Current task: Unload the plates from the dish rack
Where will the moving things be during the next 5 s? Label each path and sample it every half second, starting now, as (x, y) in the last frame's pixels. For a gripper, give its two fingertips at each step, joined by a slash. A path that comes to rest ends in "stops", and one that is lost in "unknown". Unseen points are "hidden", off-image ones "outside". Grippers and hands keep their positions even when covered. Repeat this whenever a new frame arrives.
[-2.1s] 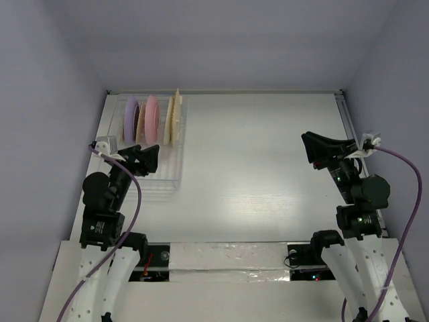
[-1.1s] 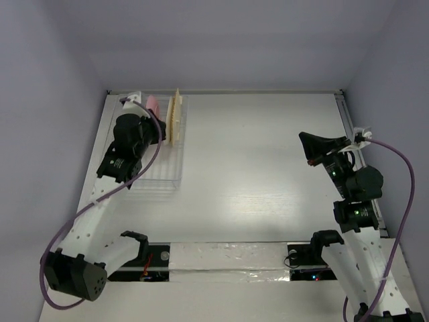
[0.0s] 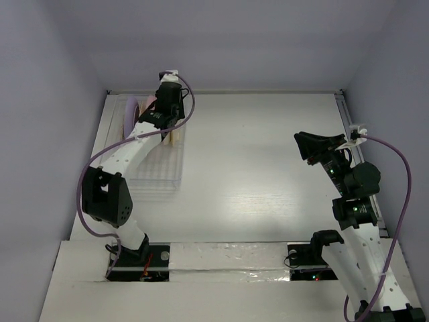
square orange woven tray: (177, 118) (178, 117) (178, 113) (177, 108) hidden (245, 131) (241, 134) (235, 137) (230, 141) stops
left gripper: (170, 113)/(184, 117) (176, 113)/(184, 116) (177, 109)/(182, 111) (190, 107)/(195, 108) (226, 109)/(231, 111) (252, 117)/(257, 120) (254, 116)/(260, 121) (251, 112)/(259, 119) (246, 109)/(256, 117) (203, 109)/(217, 115) (165, 107)/(180, 115)
right gripper: (294, 135)/(300, 132) (294, 135)/(300, 132) (292, 135)/(298, 132) (297, 135)/(303, 132) (313, 135)/(318, 133) (346, 142)/(350, 142) (352, 143)/(355, 143) (349, 142)/(352, 142) (345, 141)/(349, 141) (330, 138)/(333, 137) (312, 135)/(315, 134)

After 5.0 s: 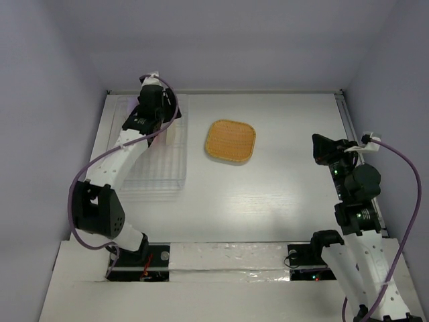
cream plate: (172, 121) (172, 121) (172, 121) (170, 110) (176, 106) (199, 134) (225, 172) (241, 194) stops
left gripper: (165, 107)/(180, 115) (167, 108)/(178, 114) (171, 110)/(178, 112) (168, 101)/(174, 103) (181, 98)/(188, 102) (206, 124)/(212, 129) (234, 156)/(240, 164) (237, 159)/(245, 169) (204, 119)/(217, 129) (126, 109)/(151, 125) (128, 108)/(148, 123)
right gripper: (312, 135)/(316, 134) (310, 135)/(314, 134) (309, 135)/(312, 134) (308, 135)/(312, 134) (308, 135)/(312, 134) (316, 135)/(319, 134) (325, 135)/(328, 134) (329, 135)/(333, 134) (326, 135)/(330, 134) (320, 135)/(323, 134) (319, 135)/(322, 134)

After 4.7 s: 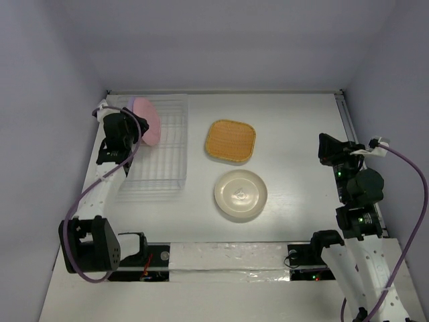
pink plate: (147, 121) (147, 121) (147, 121) (147, 121) (151, 121) (154, 120) (157, 121) (156, 117) (174, 100) (233, 149) (244, 173)
purple plate: (133, 121) (133, 121) (133, 121) (133, 121) hidden hidden hidden (135, 132) hidden (132, 132) (132, 132)
white wire dish rack: (147, 142) (147, 142) (147, 142) (147, 142) (147, 142) (148, 142) (154, 143) (158, 147) stops
left gripper: (125, 109)/(148, 125) (130, 107)/(147, 122) (132, 109)/(147, 123) (133, 109)/(146, 125) (139, 109)/(152, 122) (147, 112)/(157, 121) (155, 116)/(161, 120) (154, 112)/(160, 115) (178, 97)/(185, 98) (245, 147)/(250, 151) (258, 167)/(262, 174)
right gripper: (319, 135)/(322, 134) (318, 135)/(322, 134) (318, 135)/(322, 134) (318, 135)/(322, 134) (318, 135)/(321, 134) (317, 135)/(320, 134) (316, 135)/(319, 134) (316, 135)/(319, 134) (316, 135)/(319, 134) (331, 136)/(335, 136) (335, 137)/(339, 136)

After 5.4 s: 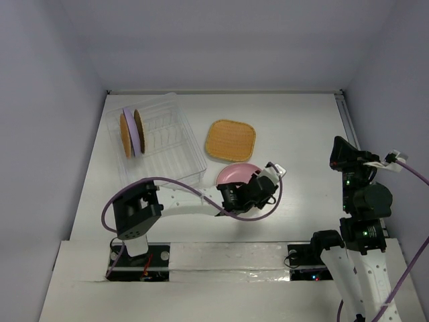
round green-rimmed woven plate: (139, 131) (139, 131) (139, 131) (139, 131) (141, 131) (143, 129) (152, 122) (166, 117) (231, 126) (231, 130) (231, 138)
left gripper: (255, 174)/(259, 183) (224, 145)/(234, 163) (162, 112)/(177, 127) (137, 121)/(155, 122) (139, 123)/(152, 124) (142, 121)/(148, 121) (151, 117)/(158, 118) (201, 114)/(207, 116) (240, 115)/(244, 119) (243, 118)/(248, 122) (248, 119)/(252, 125)
right gripper: (335, 137)/(339, 136) (333, 137)/(336, 136) (328, 136)/(331, 135) (324, 135)/(327, 134) (322, 135)/(325, 134) (321, 135)/(324, 133) (320, 134)/(323, 133) (322, 135)/(326, 133) (327, 135)/(330, 134) stops

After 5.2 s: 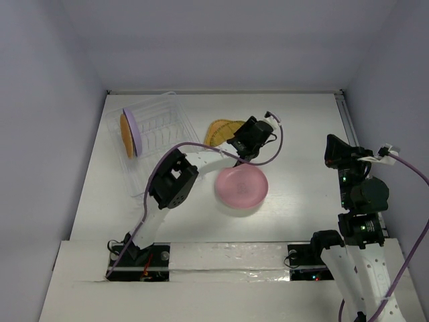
purple plate: (133, 132) (133, 132) (133, 132) (133, 132) (133, 132) (133, 132) (133, 132) (133, 132) (131, 125) (133, 115) (189, 123)
left gripper: (249, 119)/(254, 125) (247, 116)/(256, 126) (227, 113)/(239, 121) (164, 114)/(176, 116) (118, 119)/(128, 119) (125, 121)/(136, 120) (128, 121)/(136, 119) (128, 121)/(135, 119) (126, 115)/(132, 113) (132, 106)/(138, 103) (196, 117)/(201, 118)
right gripper: (328, 135)/(331, 134) (328, 135)/(331, 134) (327, 135)/(331, 134) (324, 135)/(327, 134) (320, 135)/(324, 134) (319, 134)/(322, 133) (319, 134)/(322, 133) (319, 134)/(322, 133) (319, 134)/(322, 132) (318, 134)/(322, 132) (322, 135)/(325, 133)

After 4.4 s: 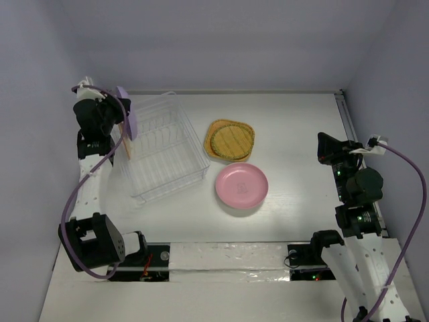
purple plate: (126, 113) (182, 122) (232, 137) (243, 165) (242, 178) (242, 182) stops
round orange woven plate with pale underside: (123, 138) (121, 139) (119, 140) (119, 140) (119, 140) (119, 140) (119, 140) (119, 140) (118, 140) (117, 136) (125, 114)
left gripper: (124, 104)/(130, 101) (187, 116)/(193, 116) (245, 134)/(249, 138) (259, 164)/(263, 170) (258, 173)/(264, 181) (196, 145)/(212, 160) (103, 112)/(129, 130) (97, 124)/(118, 135) (104, 135)/(117, 138) (108, 136)/(116, 134) (118, 115)/(124, 111)
right gripper: (318, 134)/(321, 132) (321, 135)/(325, 133) (325, 135)/(328, 134) (326, 135)/(330, 134) (326, 135)/(330, 134) (323, 135)/(327, 133) (319, 134)/(322, 133) (318, 134)/(321, 133) stops

